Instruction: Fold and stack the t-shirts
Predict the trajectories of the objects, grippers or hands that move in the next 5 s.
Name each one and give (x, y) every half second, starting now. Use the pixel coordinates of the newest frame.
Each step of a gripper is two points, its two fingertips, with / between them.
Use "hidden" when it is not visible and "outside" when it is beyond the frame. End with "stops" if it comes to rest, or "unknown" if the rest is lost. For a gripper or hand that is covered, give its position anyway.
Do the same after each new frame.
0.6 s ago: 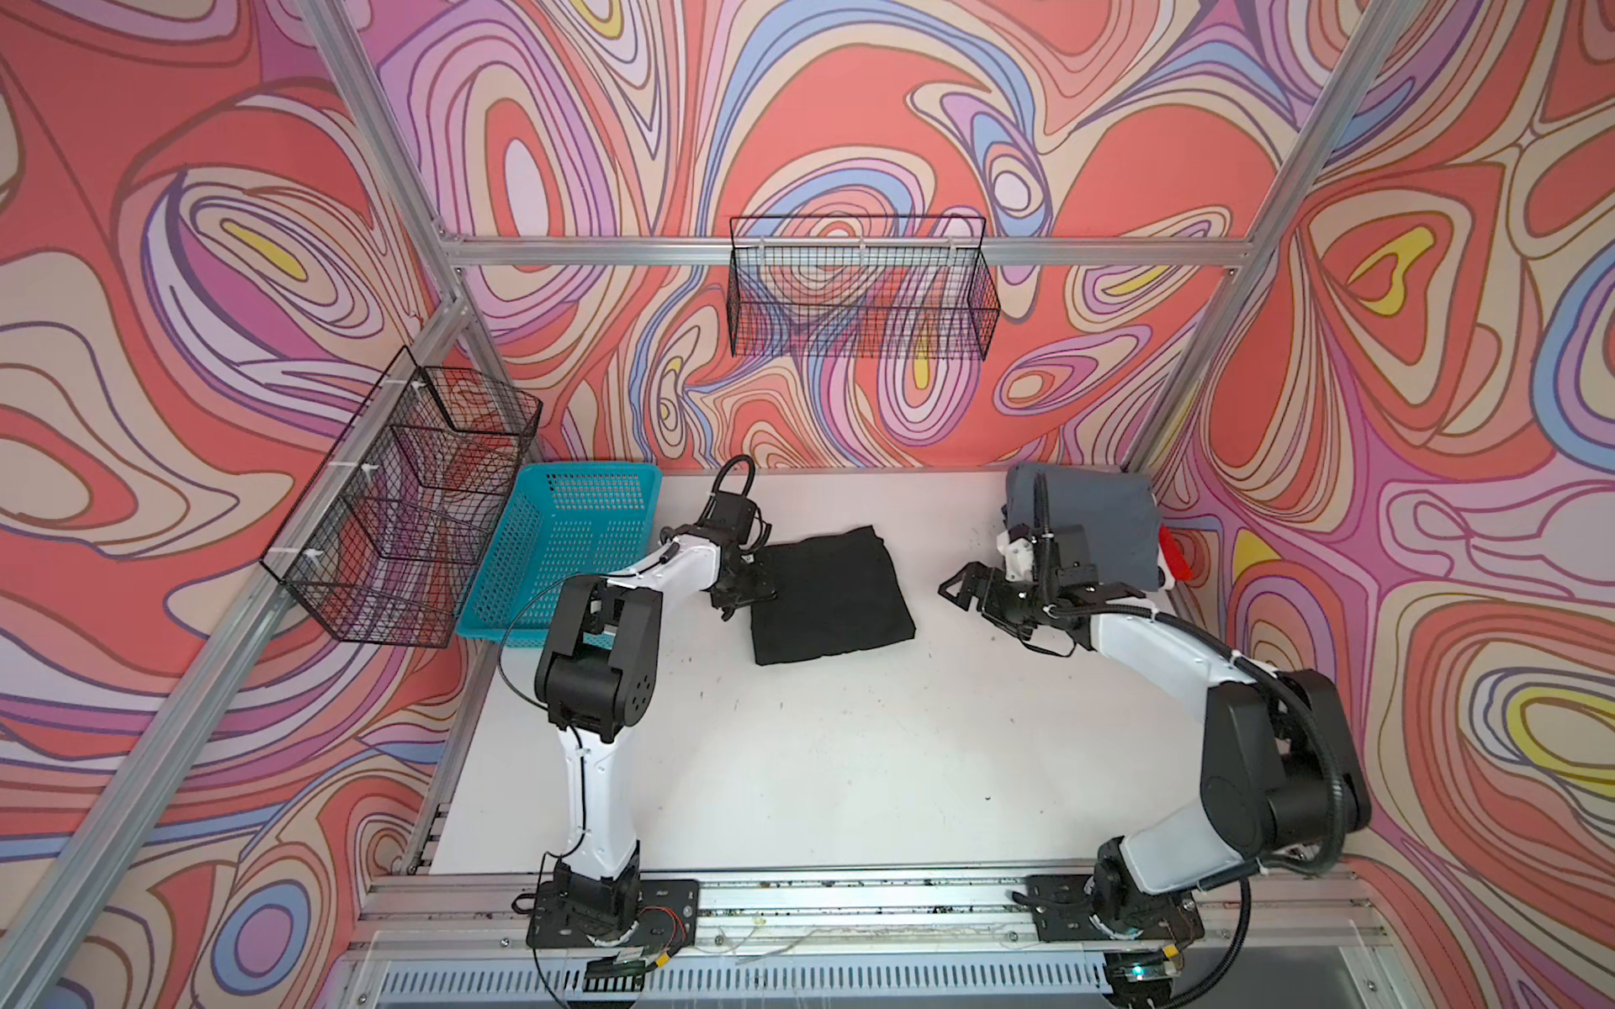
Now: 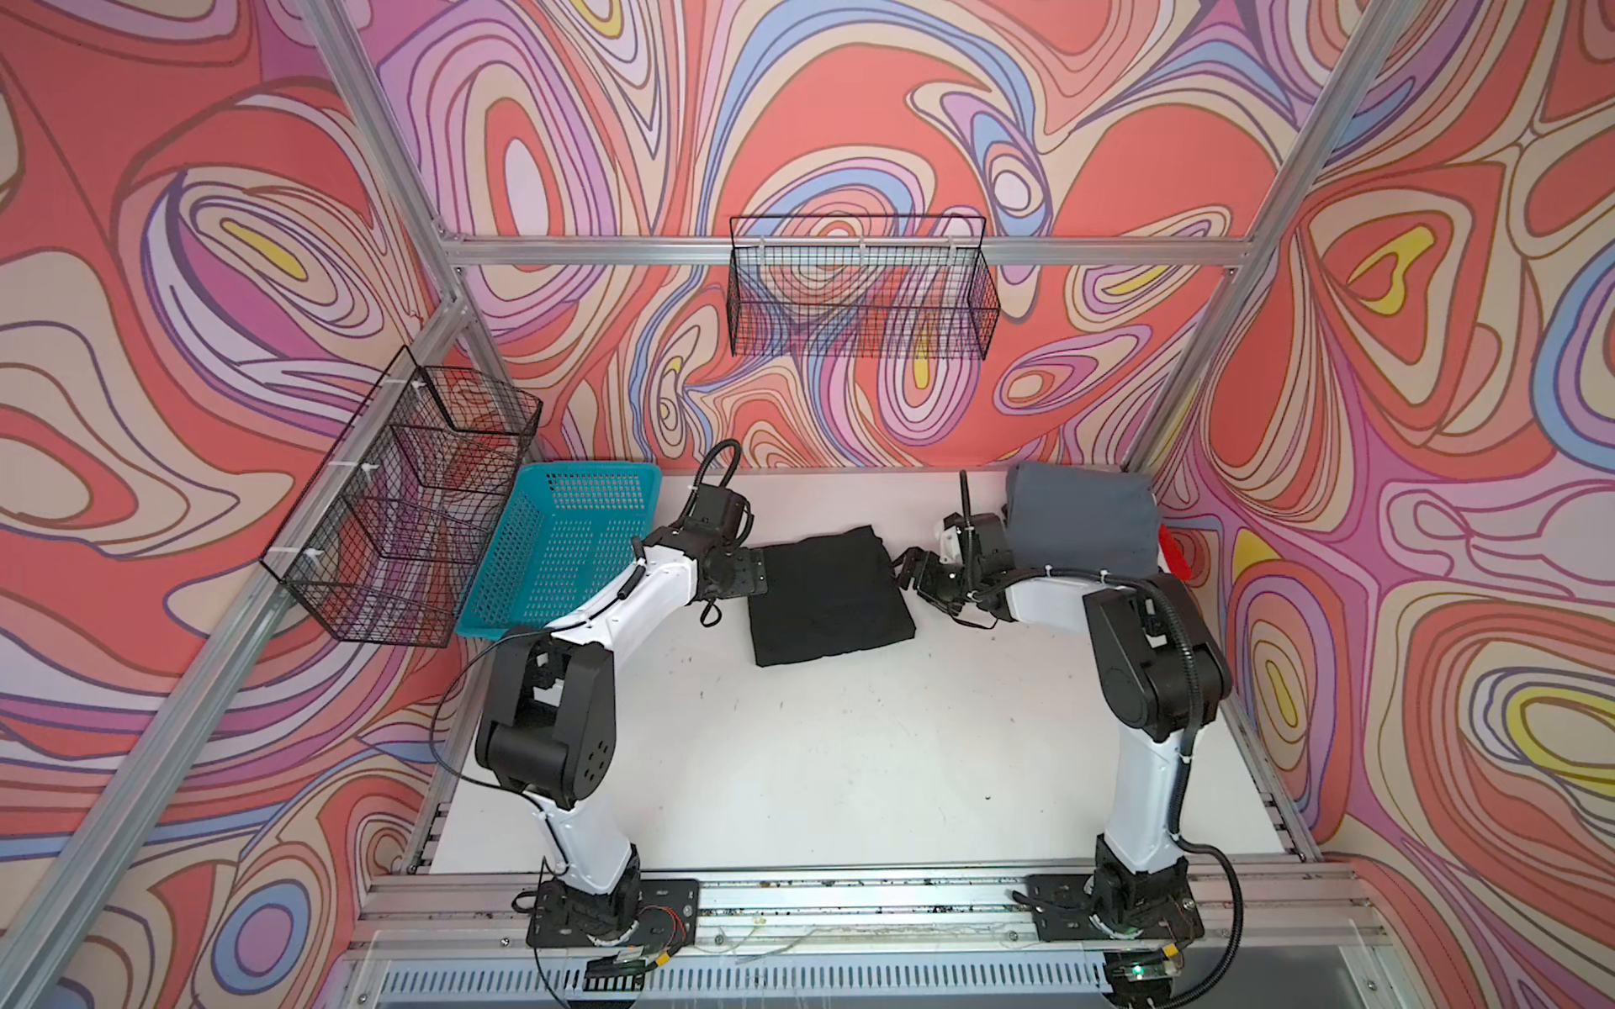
black folded t-shirt: (830, 595) (836, 588) (842, 580) (881, 562) (971, 528) (1034, 499) (1067, 489) (1085, 490) (1092, 495) (1078, 507) (1078, 507)
robot's left gripper: (701, 587)/(754, 579) (701, 594)/(755, 584) (706, 598)/(760, 588) (707, 605)/(760, 595) (710, 614)/(763, 603) (713, 613)/(766, 602) (717, 615)/(769, 603) (719, 617)/(770, 604) (722, 618)/(773, 606) (722, 617)/(774, 605) (685, 606)/(746, 597)
robot's right gripper: (883, 572)/(916, 592) (845, 576)/(874, 584) (857, 575)/(858, 575) (923, 516)/(924, 516) (1011, 480)/(1013, 480) (1096, 462)/(1098, 462) (1123, 470)/(1125, 471) (1158, 477)/(1159, 478) (1168, 474)/(1196, 488) (1156, 487)/(1213, 516) (1153, 517)/(1208, 556)

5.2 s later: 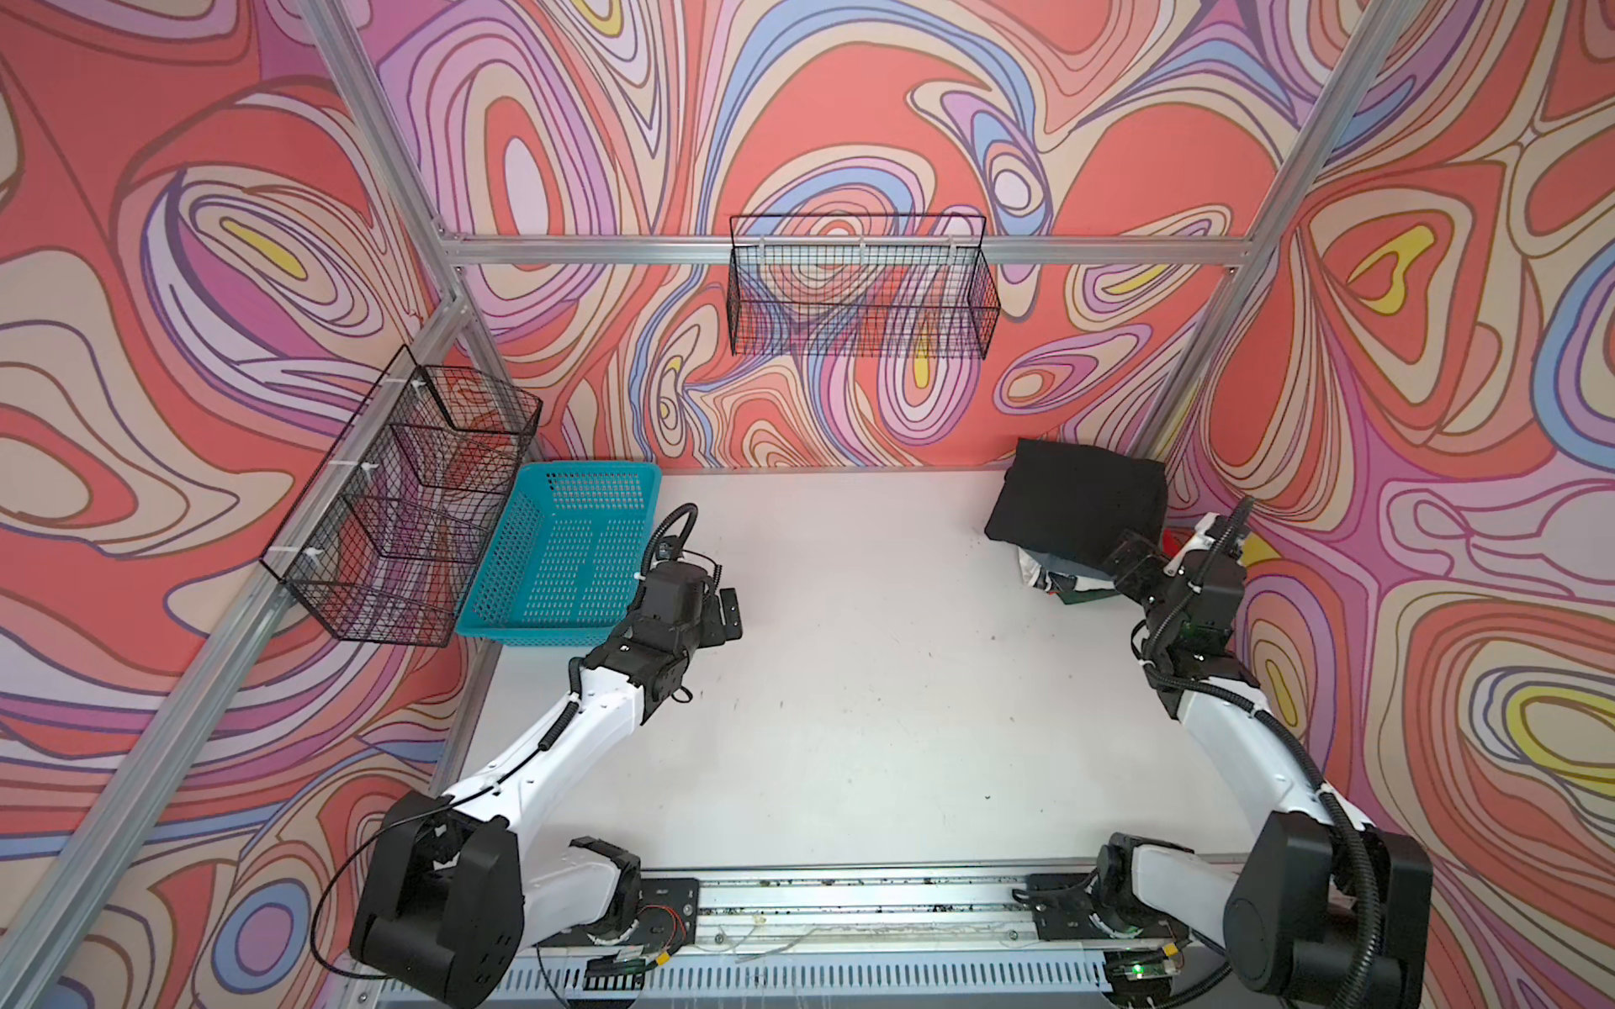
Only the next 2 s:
robot's left gripper: (664, 609)/(727, 600) (613, 619)/(676, 612) (623, 608)/(686, 609) (643, 607)/(704, 618) (628, 617)/(686, 619)
robot's right gripper: (1122, 534)/(1176, 567) (1066, 587)/(1122, 610) (1065, 588)/(1121, 608) (1045, 588)/(1101, 600) (1032, 585)/(1088, 592)

